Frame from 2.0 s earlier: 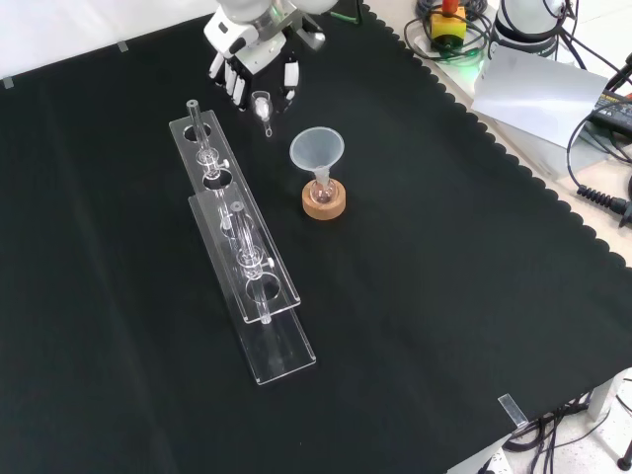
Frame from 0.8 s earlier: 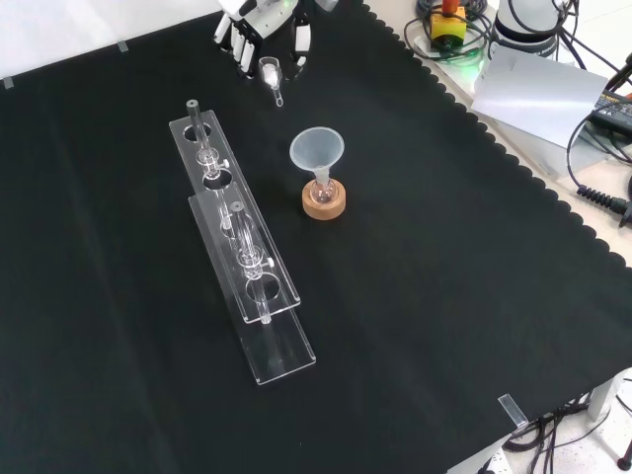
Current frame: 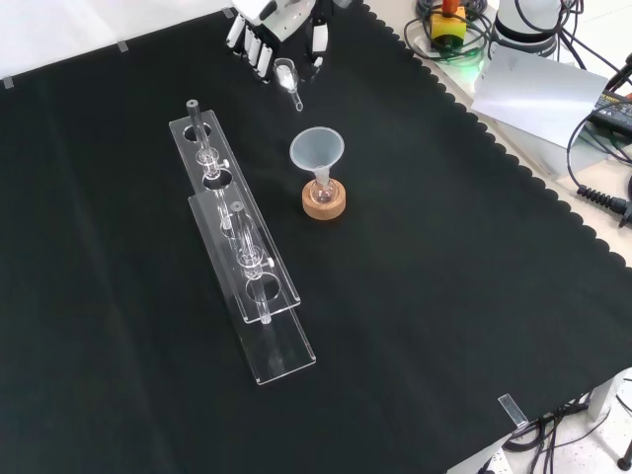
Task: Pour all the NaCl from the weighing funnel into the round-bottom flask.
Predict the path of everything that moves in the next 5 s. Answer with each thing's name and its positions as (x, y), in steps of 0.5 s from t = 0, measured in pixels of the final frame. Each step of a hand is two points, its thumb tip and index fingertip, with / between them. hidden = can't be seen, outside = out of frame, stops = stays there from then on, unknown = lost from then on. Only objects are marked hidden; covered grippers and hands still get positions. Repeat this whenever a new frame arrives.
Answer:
glass weighing funnel: (288, 81) (296, 90) (298, 93) (300, 96) (301, 99) (303, 103) (304, 106) stops
five-fingered robot hand: (312, 76)/(267, 80) (321, 85)/(275, 92) (322, 87)/(277, 96) (323, 89)/(279, 100) (325, 90)/(281, 103) (326, 90)/(283, 106) (327, 93)/(285, 110) (327, 93)/(285, 112) stops

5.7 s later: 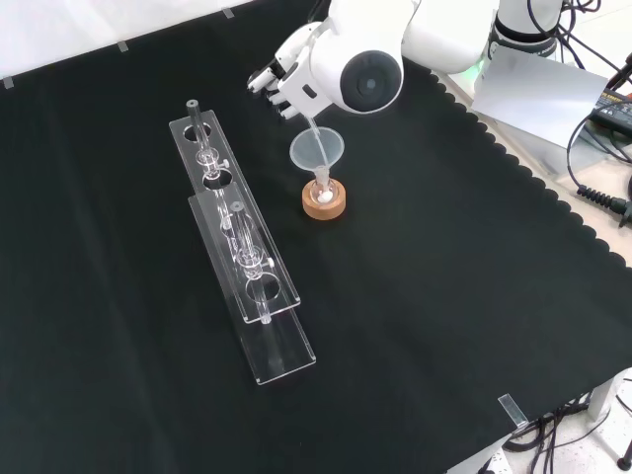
five-fingered robot hand: (325, 95)/(286, 118) (325, 96)/(288, 120) (325, 98)/(290, 123) (325, 100)/(291, 126) stops

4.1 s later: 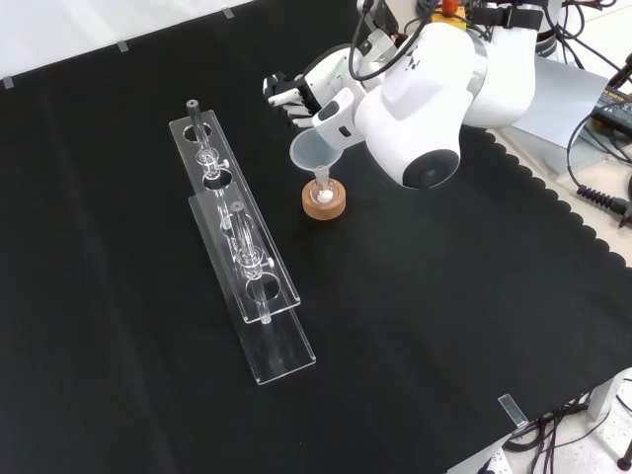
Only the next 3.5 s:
five-fingered robot hand: (330, 100)/(295, 126) (330, 100)/(296, 127) (330, 99)/(295, 126) (327, 97)/(293, 123) (325, 95)/(291, 120) (321, 90)/(284, 112) (318, 85)/(276, 104) (315, 81)/(270, 97)

